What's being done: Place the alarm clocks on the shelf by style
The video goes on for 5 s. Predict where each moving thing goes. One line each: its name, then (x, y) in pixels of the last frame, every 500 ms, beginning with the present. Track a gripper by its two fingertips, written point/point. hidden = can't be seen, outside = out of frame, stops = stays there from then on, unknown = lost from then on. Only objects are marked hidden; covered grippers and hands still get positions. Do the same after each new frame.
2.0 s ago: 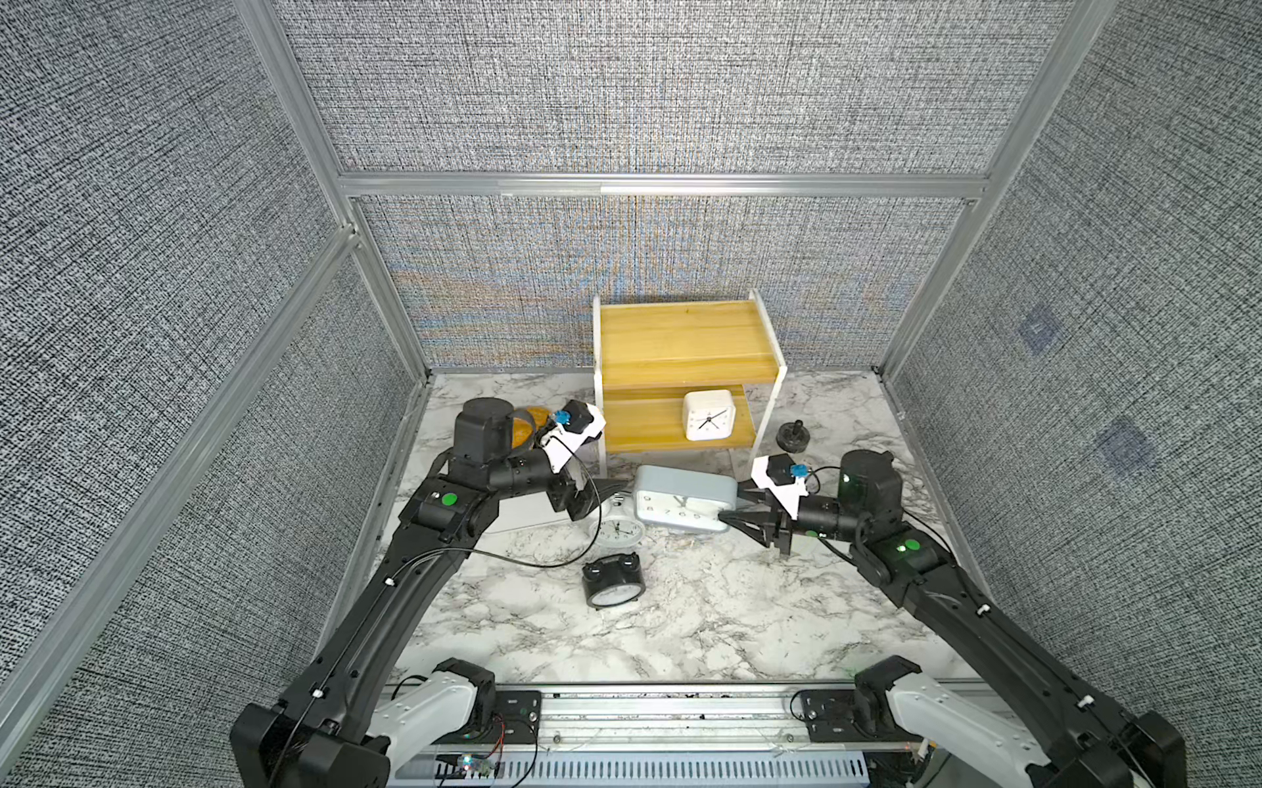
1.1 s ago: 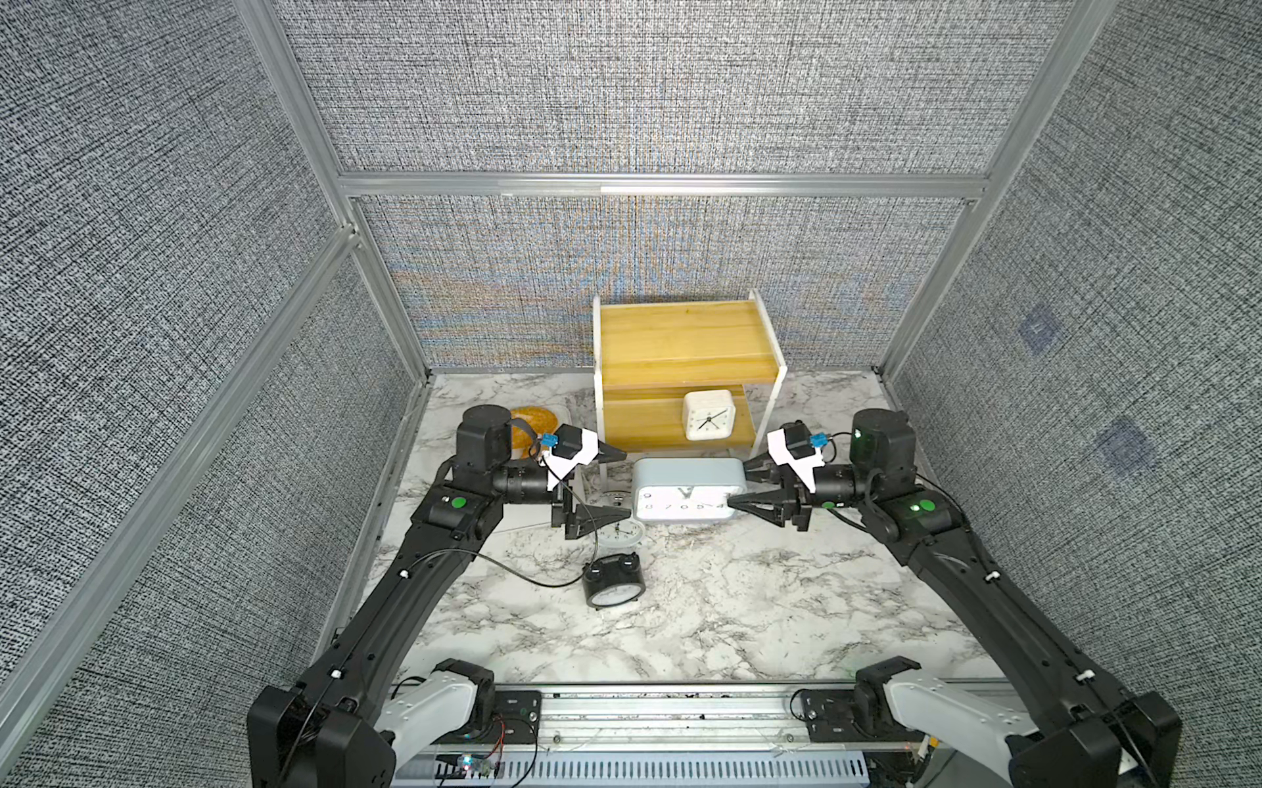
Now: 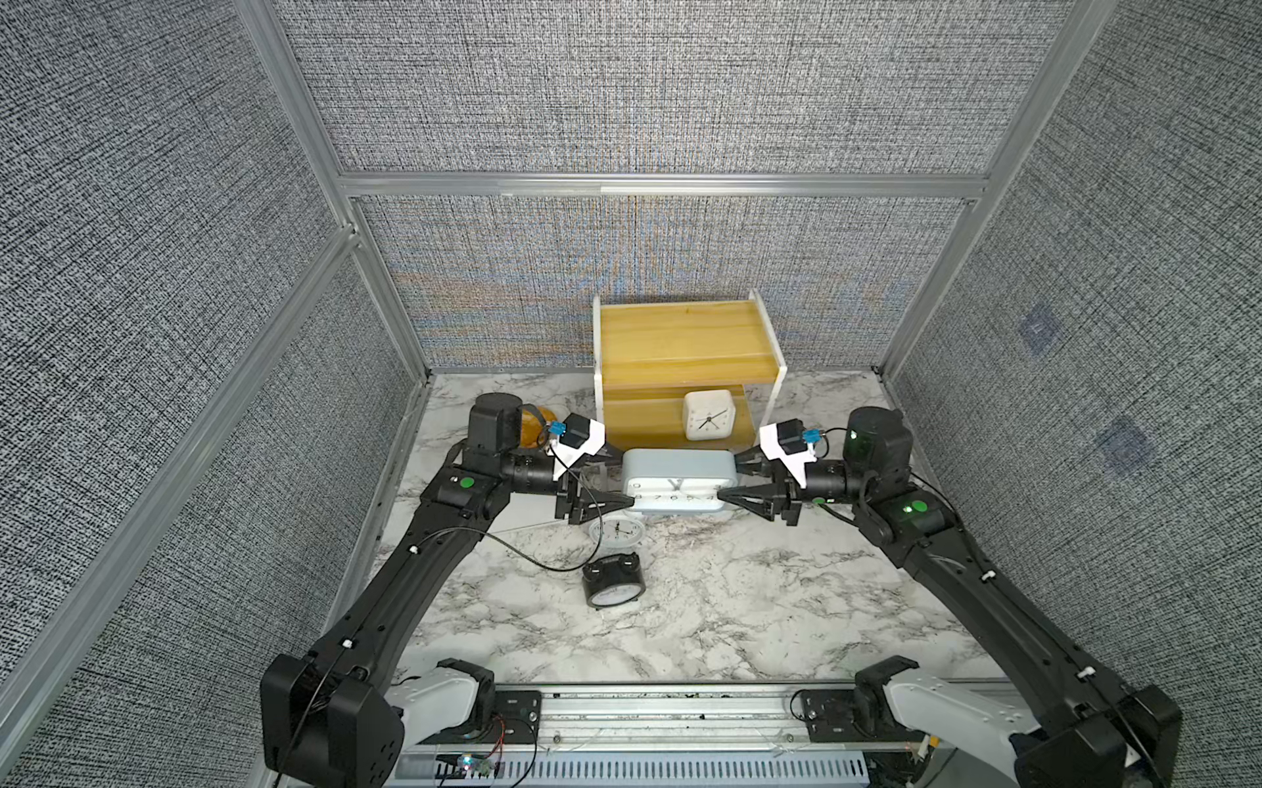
grey rectangular alarm clock: (678, 479) (678, 477) (659, 461) (625, 436) (574, 404) (520, 374) (507, 376) (534, 392) (565, 397) (593, 405) (616, 411)
robot's left gripper: (632, 460)/(633, 501) (632, 468)/(632, 494) (611, 456)/(619, 483) (577, 442)/(592, 469) (536, 425)/(560, 449) (475, 402)/(507, 414) (470, 401)/(498, 406) (505, 411)/(526, 418) (534, 409)/(550, 423) (559, 405)/(567, 423) (582, 406)/(586, 425)
robot's right gripper: (718, 492)/(718, 466) (716, 492)/(717, 466) (724, 487)/(741, 442) (736, 478)/(762, 441) (743, 473)/(772, 439) stops

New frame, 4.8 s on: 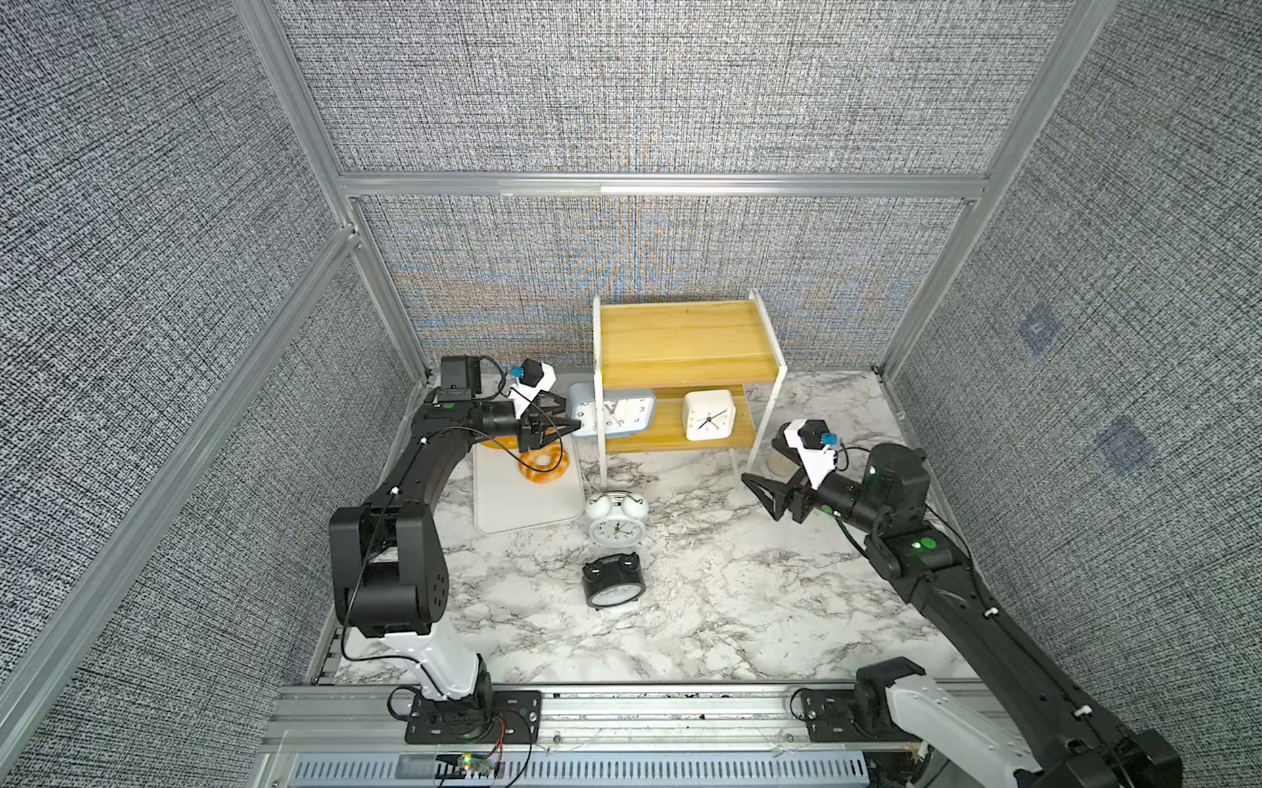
grey rectangular alarm clock: (611, 410) (625, 412) (636, 414) stops
robot's left gripper: (575, 406)/(580, 424) (589, 405)/(592, 424) (601, 405)/(603, 423) (605, 407)/(607, 425) (607, 411)/(608, 428) (608, 408)/(611, 430) (606, 402)/(610, 428) (600, 403)/(605, 429) (584, 405)/(589, 431) (543, 406)/(568, 430) (469, 426)/(514, 426)
robot's right gripper: (743, 476)/(772, 444) (743, 476)/(772, 444) (743, 478)/(772, 446) (743, 478)/(773, 446) (743, 478)/(773, 446) (743, 480)/(772, 449) (743, 482)/(772, 451) (743, 482)/(772, 451) (743, 482)/(772, 451) (746, 488)/(776, 459) (756, 492)/(790, 471)

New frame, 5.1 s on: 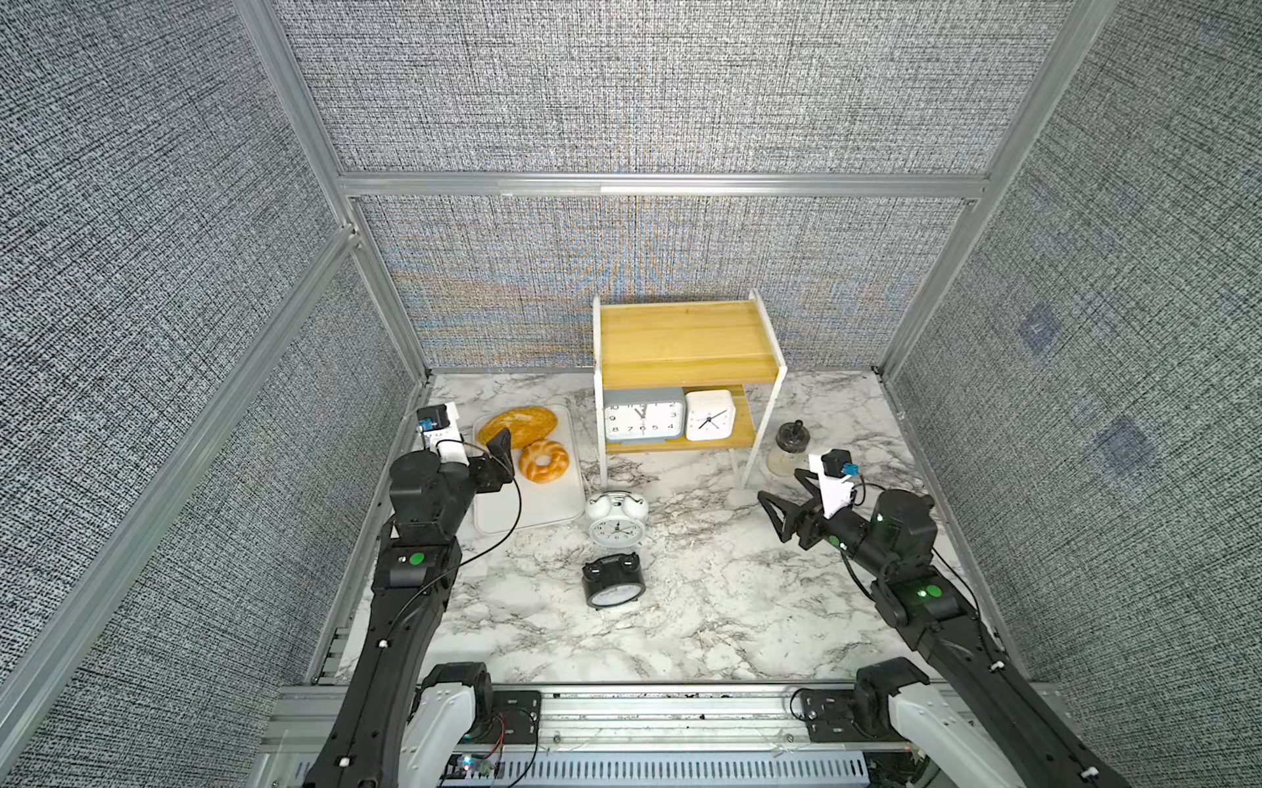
black twin-bell alarm clock: (613, 579) (613, 579) (613, 579) (613, 579) (613, 579) (613, 579) (631, 571) (652, 571) (663, 573) stops
robot's left gripper: (462, 437)/(507, 432) (502, 477)/(540, 474) (577, 537)/(600, 550) (600, 549)/(617, 566) (606, 549)/(621, 566) (615, 556)/(618, 560) (631, 548)/(633, 552) (654, 550)/(655, 554) (668, 552)/(669, 556) stops
robot's right gripper: (759, 493)/(794, 473) (746, 519)/(776, 498) (736, 527)/(765, 505) (735, 527)/(765, 505) (735, 527)/(765, 505) (734, 528)/(764, 506) (721, 542)/(745, 514) (697, 572)/(704, 529) (685, 582)/(686, 544) stops

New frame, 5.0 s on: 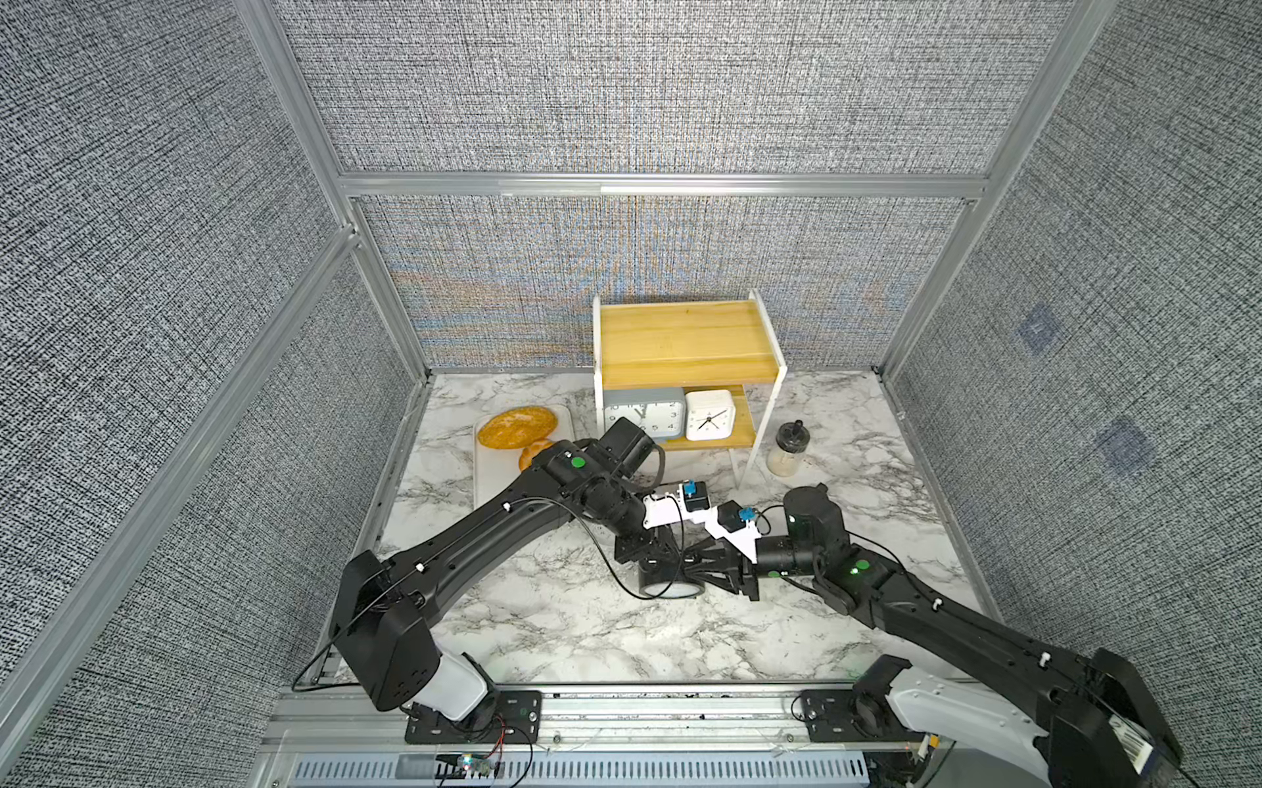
robot's left gripper: (677, 555)/(677, 560) (676, 545)/(678, 568) (667, 544)/(670, 568) (621, 505)/(640, 529) (551, 491)/(586, 503) (543, 497)/(579, 507) (543, 497)/(579, 508) (555, 502)/(590, 516) (575, 513)/(607, 529) (616, 569)/(643, 583) (657, 569)/(675, 576)
robot's right gripper: (685, 572)/(686, 553) (687, 570)/(689, 552) (693, 566)/(697, 552) (705, 550)/(727, 529) (683, 562)/(720, 552) (668, 567)/(715, 559) (668, 565)/(718, 560) (668, 564)/(717, 558) (677, 561)/(727, 557) (743, 546)/(775, 551) (746, 560)/(753, 561)

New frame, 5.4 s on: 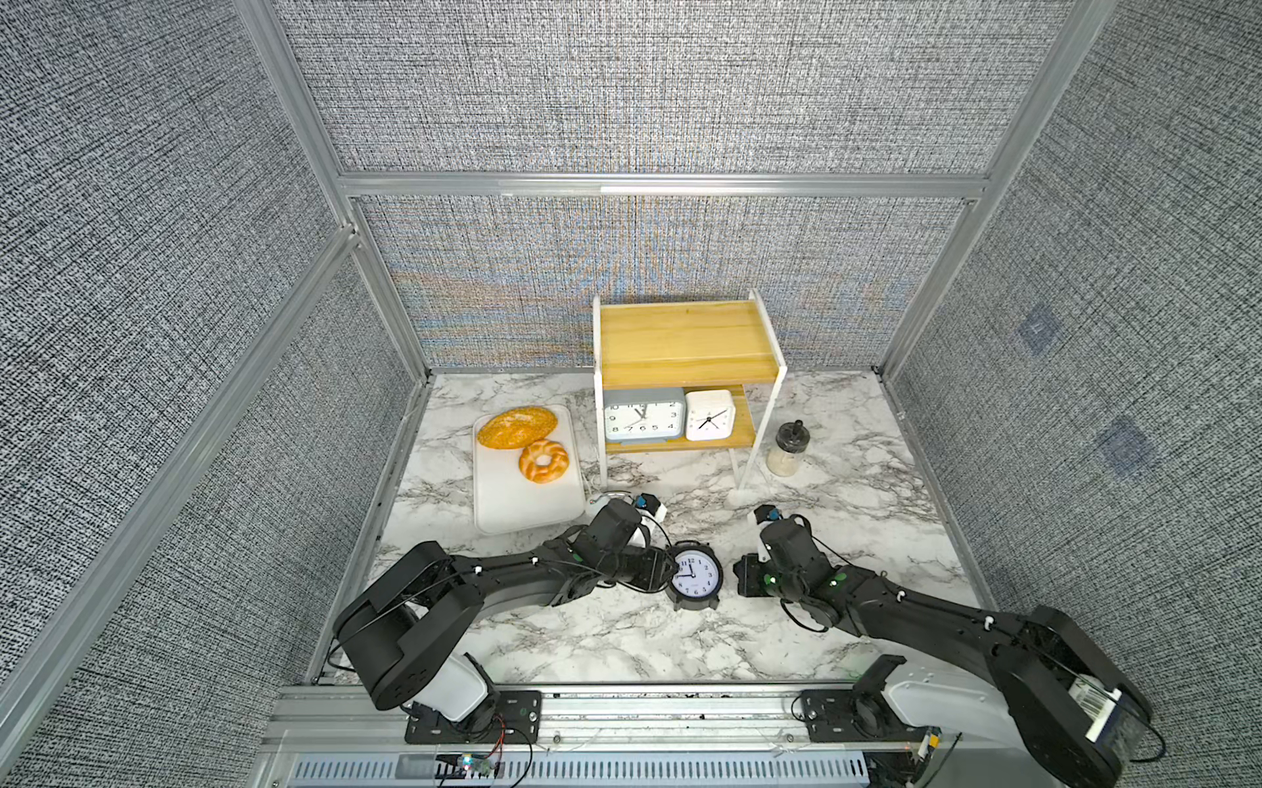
robot's left gripper: (663, 565)/(678, 570) (663, 569)/(678, 574) (663, 569)/(679, 574) (657, 566)/(676, 571) (650, 567)/(669, 572) (656, 566)/(671, 571) (654, 565)/(670, 569) (646, 560)/(668, 564) (646, 567)/(670, 573) (632, 596)/(659, 609) (640, 596)/(660, 608)
robot's right gripper: (734, 568)/(737, 568) (724, 578)/(725, 578) (720, 578)/(721, 578) (710, 579)/(712, 579) (709, 592)/(725, 590) (700, 591)/(713, 589) (695, 586)/(708, 585) (683, 579)/(695, 577) (684, 555)/(695, 552) (716, 553)/(728, 553) (716, 557)/(728, 556)

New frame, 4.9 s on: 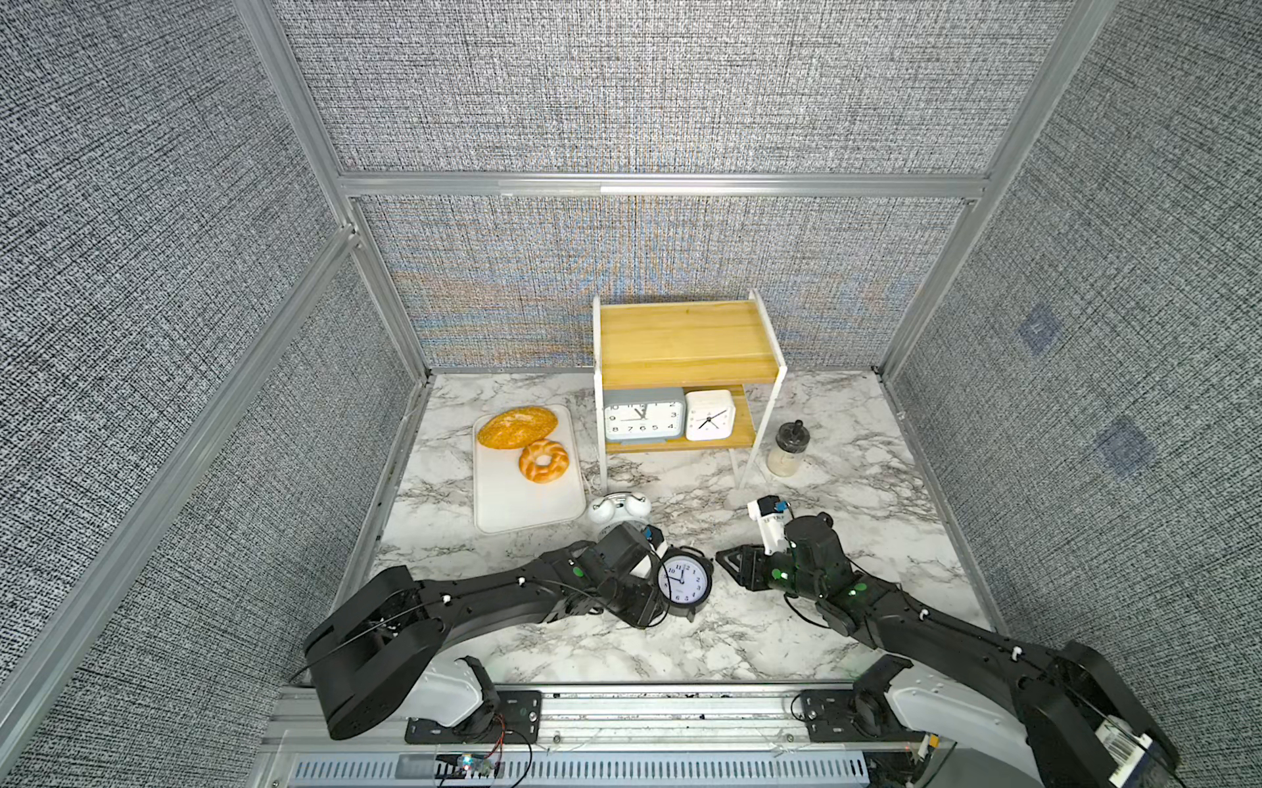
black twin-bell alarm clock: (682, 581) (686, 581) (690, 582) (692, 583) (691, 583) (689, 583) (687, 579) (689, 571) (693, 569) (699, 564) (704, 559)
robot's left gripper: (641, 598)/(662, 611) (636, 592)/(651, 600) (637, 577)/(652, 583) (644, 567)/(659, 572) (637, 573)/(652, 579) (633, 575)/(648, 581) (633, 575)/(648, 581) (634, 564)/(660, 573) (636, 559)/(666, 576) (645, 567)/(672, 588) (627, 575)/(655, 593)
robot's right gripper: (716, 556)/(728, 556) (715, 555)/(727, 555) (723, 559)/(738, 558) (730, 579)/(741, 578) (722, 578)/(733, 577) (723, 581)/(732, 580) (723, 573)/(724, 573) (732, 558)/(734, 557) (731, 545)/(733, 544) (720, 536)/(721, 535) (727, 531)/(729, 530)

